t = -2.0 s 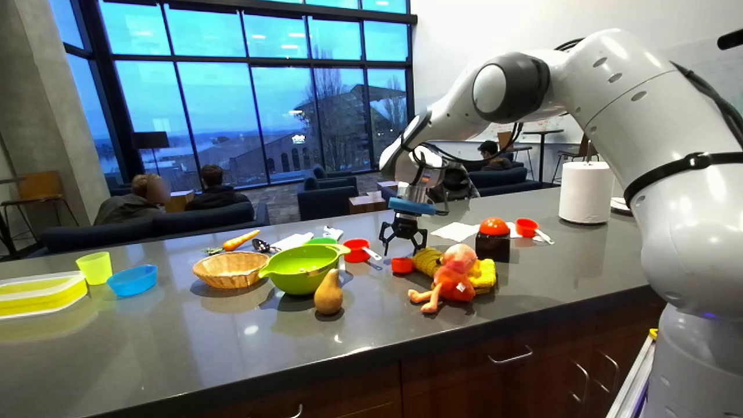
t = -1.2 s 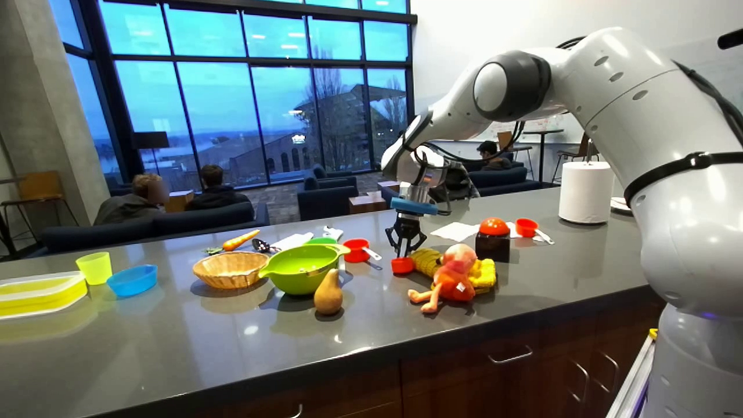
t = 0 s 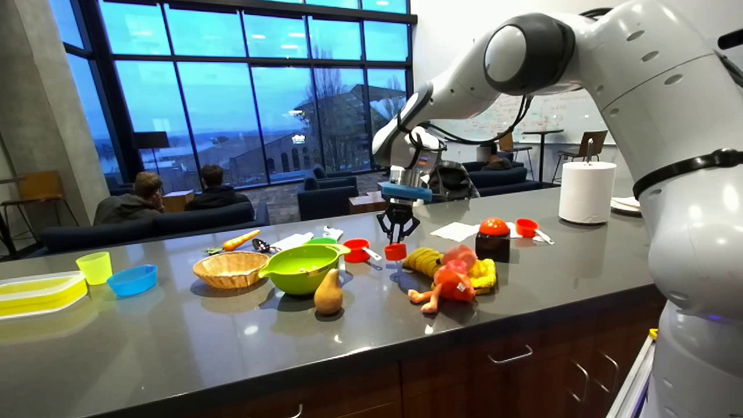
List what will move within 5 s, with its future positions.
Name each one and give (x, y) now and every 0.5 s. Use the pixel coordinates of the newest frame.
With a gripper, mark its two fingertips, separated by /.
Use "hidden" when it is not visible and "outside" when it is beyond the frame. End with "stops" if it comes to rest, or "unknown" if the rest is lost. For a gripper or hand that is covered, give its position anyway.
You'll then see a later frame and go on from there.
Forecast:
small red measuring cup: (396, 251) (393, 244) (383, 239) (373, 234) (365, 230) (367, 231) (375, 233) (371, 246) (353, 273) (355, 277) (354, 263)
gripper: (396, 249)/(391, 248) (392, 242)/(387, 242) (387, 233)/(381, 233) (380, 229)/(375, 229) (365, 228)/(359, 226) (366, 228)/(360, 227) (373, 232)/(368, 231) (374, 238)/(368, 238) (351, 277)/(345, 277) (356, 276)/(350, 276) (353, 260)/(347, 260)

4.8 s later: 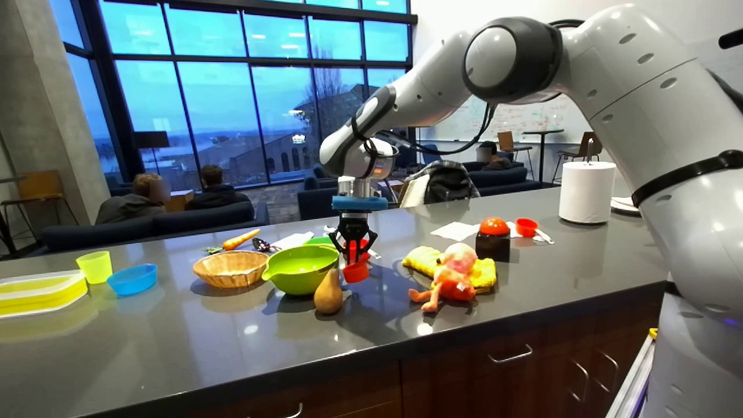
small red measuring cup: (355, 271) (351, 251) (346, 236) (343, 236) (347, 235) (335, 232) (316, 236) (305, 247) (296, 261) (300, 274) hidden
gripper: (355, 268)/(349, 268) (350, 247)/(344, 247) (343, 230)/(337, 231) (343, 228)/(338, 230) (348, 225)/(343, 228) (338, 224)/(332, 227) (322, 229)/(316, 230) (302, 245)/(296, 245) (299, 259)/(293, 258) (303, 258)/(289, 257) (319, 254)/(289, 254)

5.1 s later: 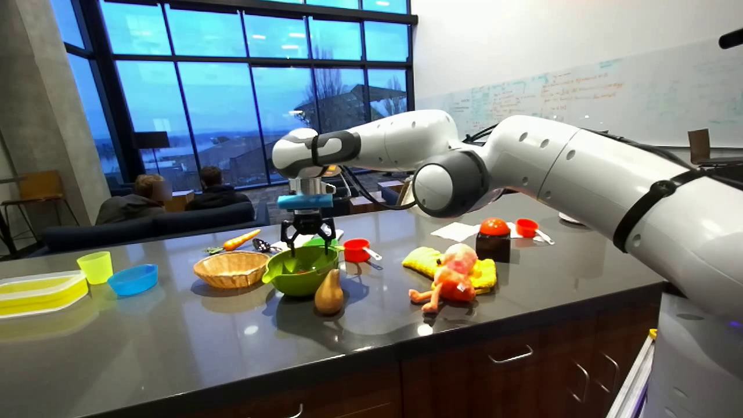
gripper: (325, 253)/(295, 255) (352, 231)/(323, 235) (371, 207)/(344, 211) (390, 205)/(363, 211) (390, 206)/(363, 213) (409, 209)/(385, 216) (421, 212)/(402, 218) (413, 216)/(395, 221) (418, 229)/(396, 233) (429, 240)/(404, 245) (432, 242)/(406, 247)

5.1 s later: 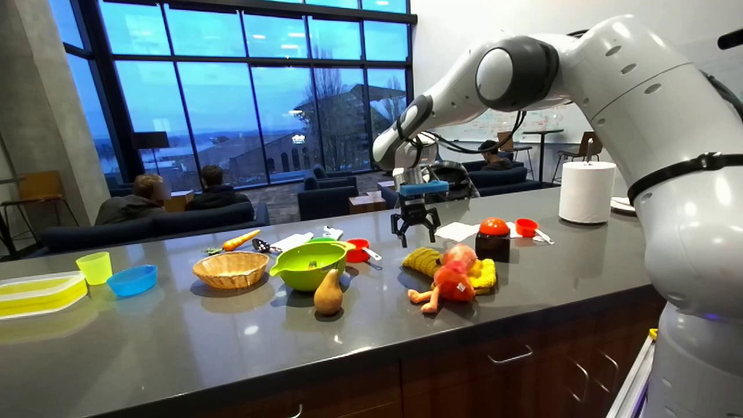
yellow towel: (450, 268) (450, 268) (450, 268) (451, 269) (452, 269) (452, 267) (453, 263) (455, 259) (458, 256) (462, 259) (465, 262)
gripper: (432, 243)/(406, 247) (429, 244)/(404, 250) (429, 246)/(405, 251) (431, 251)/(408, 256) (425, 256)/(415, 258) (421, 254)/(418, 255) (425, 241)/(422, 242) (436, 226)/(433, 227) (446, 227)/(442, 227) (458, 236)/(454, 236) (474, 245)/(470, 244)

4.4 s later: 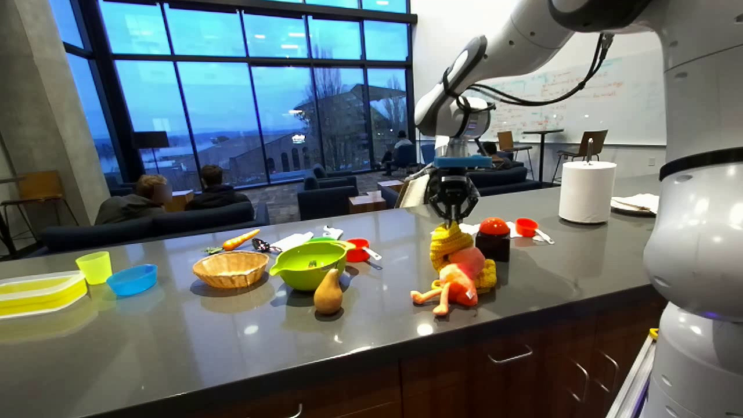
gripper: (455, 235)/(451, 235) (471, 242)/(467, 242) (482, 256)/(477, 255) (480, 265)/(475, 263) (478, 269)/(470, 265) (486, 269)/(461, 259) (491, 260)/(459, 249) (487, 247)/(455, 238) (484, 235)/(452, 229) stops

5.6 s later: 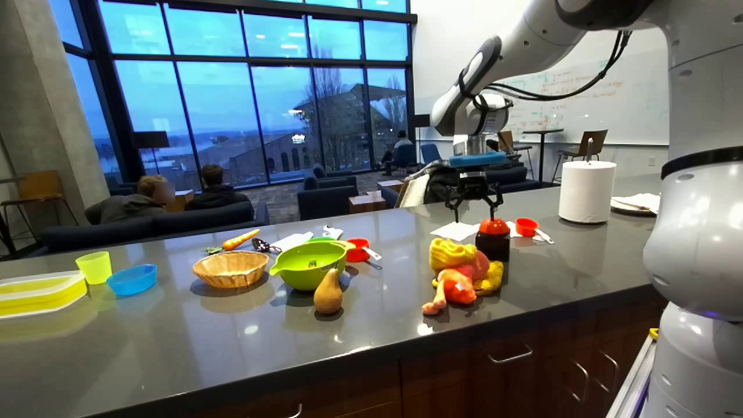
gripper: (491, 223)/(458, 225) (485, 210)/(456, 215) (491, 207)/(463, 212) (498, 211)/(476, 214) (495, 213)/(489, 214) (492, 213)/(492, 213) stops

